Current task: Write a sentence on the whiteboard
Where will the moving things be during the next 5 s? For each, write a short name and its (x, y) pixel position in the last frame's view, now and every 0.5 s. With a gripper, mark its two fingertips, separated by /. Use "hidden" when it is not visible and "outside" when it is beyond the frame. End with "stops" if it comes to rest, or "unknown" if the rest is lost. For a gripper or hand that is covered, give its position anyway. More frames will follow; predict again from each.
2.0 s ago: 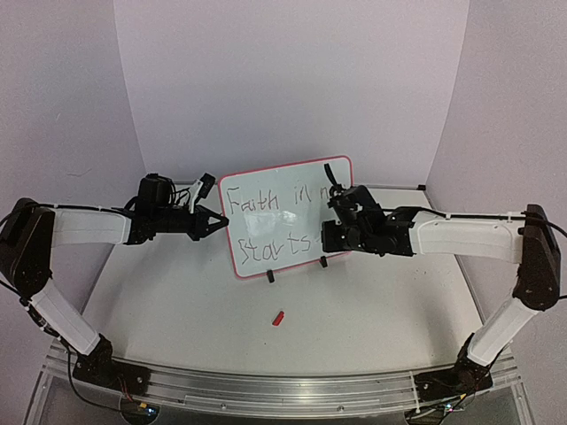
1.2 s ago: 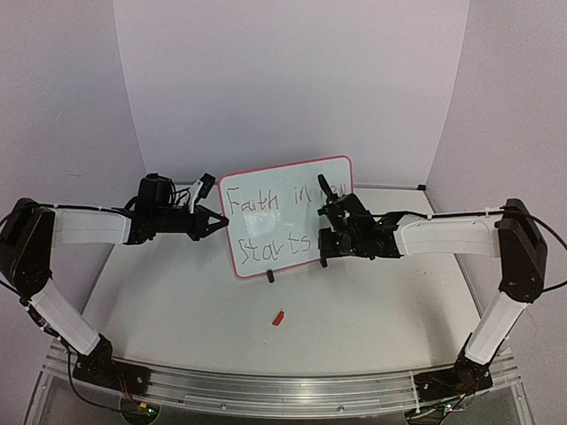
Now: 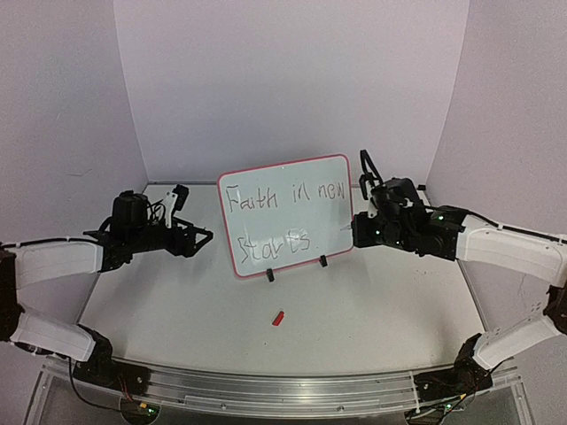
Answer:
white marker pen: (358, 226) (375, 239) (373, 261) (373, 268) (374, 268) (373, 269) (367, 271) (351, 271) (332, 273) (330, 279) (329, 283)
red marker cap: (278, 318) (278, 318) hidden hidden hidden hidden hidden (288, 315) (295, 310) (296, 307) (299, 305)
left gripper: (213, 233)/(213, 237) (225, 274)/(227, 280) (268, 315)/(274, 323) (281, 316)/(291, 321) (276, 316)/(286, 320) (276, 317)/(284, 321) (279, 317)/(286, 322) (284, 315)/(289, 320) (289, 310)/(293, 315) (290, 307)/(294, 312) (293, 306)/(296, 312)
right gripper: (352, 223)/(352, 228) (371, 236)/(371, 241) (371, 258)/(371, 263) (371, 265)/(372, 269) (372, 265)/(373, 269) (371, 265)/(372, 270) (365, 267)/(366, 272) (351, 267)/(352, 272) (334, 266)/(336, 273) (332, 273)/(336, 279) (332, 276)/(336, 282)

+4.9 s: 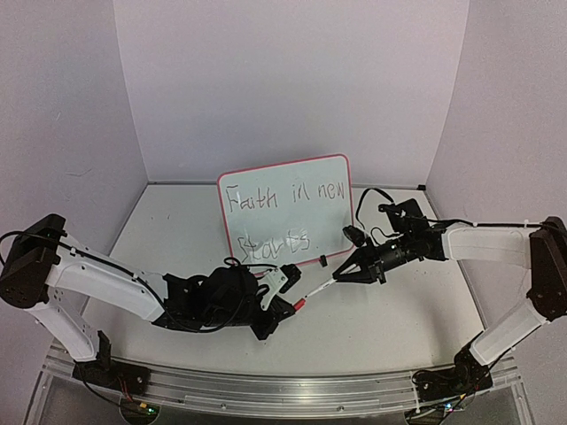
white marker pen: (330, 282) (329, 285) (327, 291) (325, 296) (324, 296) (325, 296) (329, 297) (333, 298) stops
red marker cap: (299, 305) (301, 305) (303, 309) (305, 312) (305, 312) (304, 310) (309, 307) (315, 304) stops
left gripper: (292, 305)/(296, 312) (294, 306)/(298, 312) (297, 309)/(300, 315) (298, 312)/(301, 317) (298, 312)/(301, 317) (295, 307)/(299, 313) (273, 274)/(277, 279) (242, 240)/(245, 247) (188, 213)/(193, 220) (140, 191)/(147, 199) (139, 214)/(144, 221)
right gripper: (332, 275)/(336, 282) (332, 277)/(336, 284) (328, 285)/(332, 291) (324, 291)/(328, 297) (323, 291)/(327, 297) (323, 291)/(327, 296) (328, 287)/(339, 295) (341, 277)/(358, 287) (385, 239)/(393, 253) (424, 208)/(424, 225) (425, 233)/(423, 254)

